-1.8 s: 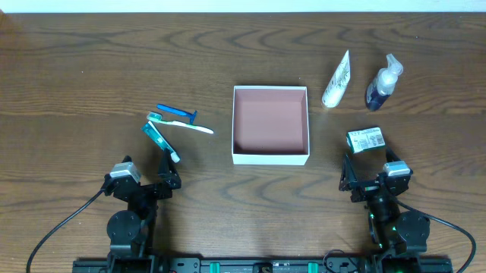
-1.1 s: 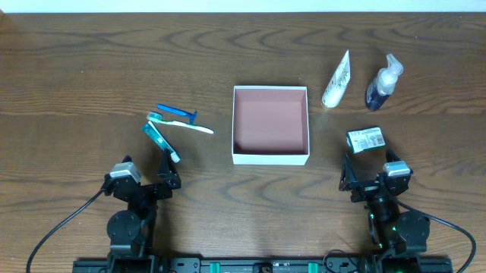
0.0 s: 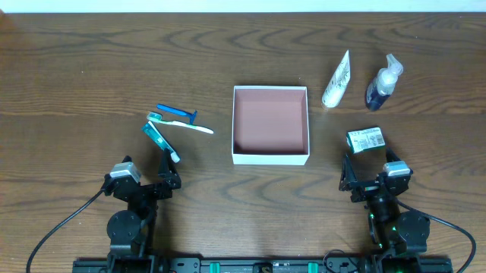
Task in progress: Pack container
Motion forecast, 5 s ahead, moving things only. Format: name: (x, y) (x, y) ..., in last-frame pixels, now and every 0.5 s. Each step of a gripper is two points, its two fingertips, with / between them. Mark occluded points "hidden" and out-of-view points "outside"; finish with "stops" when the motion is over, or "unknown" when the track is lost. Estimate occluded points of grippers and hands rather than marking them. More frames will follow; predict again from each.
white lotion tube: (337, 82) (337, 82) (337, 82) (337, 82) (337, 82) (337, 82) (337, 82) (339, 83) (340, 77) (329, 59) (279, 75)
robot's right gripper: (344, 155)/(384, 149) (343, 155)/(382, 149) (349, 126)/(392, 119) (336, 79)/(375, 70) (338, 56)/(379, 54) (324, 62)/(356, 62) (335, 61)/(347, 61) (345, 66)/(345, 66) (345, 65)/(345, 65) (336, 44)/(336, 44) (283, 65)/(283, 65)

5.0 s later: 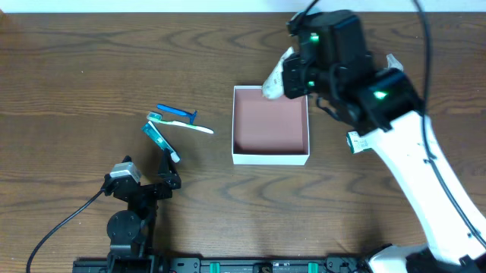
white lotion tube: (279, 75) (260, 88) (250, 92) (245, 91) stops
robot's right gripper: (283, 65)/(283, 65) (258, 74)/(258, 74) (251, 77)/(251, 77) (238, 78)/(250, 79) (226, 71)/(261, 73) (314, 31)/(355, 36) (380, 48)/(419, 54) (376, 66)/(410, 66) (384, 71)/(400, 71) (384, 66)/(398, 65) (384, 66)/(397, 65)

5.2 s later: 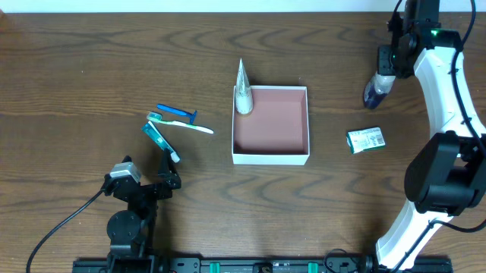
pump bottle with blue liquid: (381, 83) (374, 71) (353, 52) (291, 73) (281, 83) (271, 93) (263, 101) stops
robot's right gripper: (384, 66)/(396, 66) (388, 48)/(401, 49) (364, 34)/(378, 35) (295, 58)/(307, 57) (279, 75)/(290, 75) (268, 79)/(279, 78) (251, 84)/(276, 78) (251, 77)/(284, 69) (288, 89)/(315, 83) (301, 127)/(301, 127) (301, 141)/(301, 141)

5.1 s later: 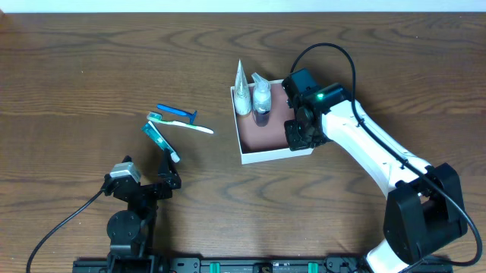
robot's right gripper: (302, 142)/(302, 142) (300, 145)/(300, 145) (298, 111)/(321, 110) (364, 109)/(406, 121) (373, 125)/(412, 136) (360, 120)/(396, 118) (354, 125)/(389, 118) (354, 127)/(388, 121) (352, 137)/(386, 130) (348, 139)/(380, 128) (345, 140)/(375, 130)

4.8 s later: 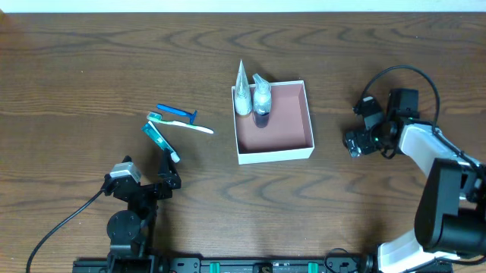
green and white soap packet: (366, 140) (364, 140) (363, 145) (362, 149) (362, 153) (355, 131) (346, 103) (306, 97) (293, 92) (292, 91) (286, 99)
robot's right gripper: (345, 143)/(375, 132) (344, 138)/(375, 132) (344, 140)/(375, 138) (345, 146)/(375, 147) (346, 149)/(374, 151) (345, 142)/(372, 145) (329, 93)/(352, 94) (279, 80)/(301, 77) (280, 85)/(306, 83) (278, 83)/(303, 80) (271, 89)/(298, 86)

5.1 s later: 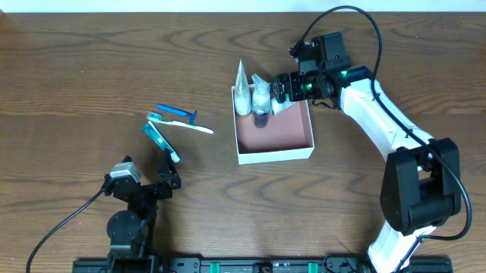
robot's left gripper: (130, 157)/(166, 150) (130, 157)/(166, 150) (129, 157)/(165, 150) (127, 157)/(162, 149) (116, 143)/(156, 133) (146, 103)/(183, 96) (159, 113)/(192, 102) (148, 148)/(172, 123) (154, 156)/(172, 133) stops
robot's right gripper: (270, 89)/(298, 85) (267, 80)/(294, 76) (335, 46)/(373, 53) (420, 77)/(458, 97) (427, 79)/(465, 100) stops

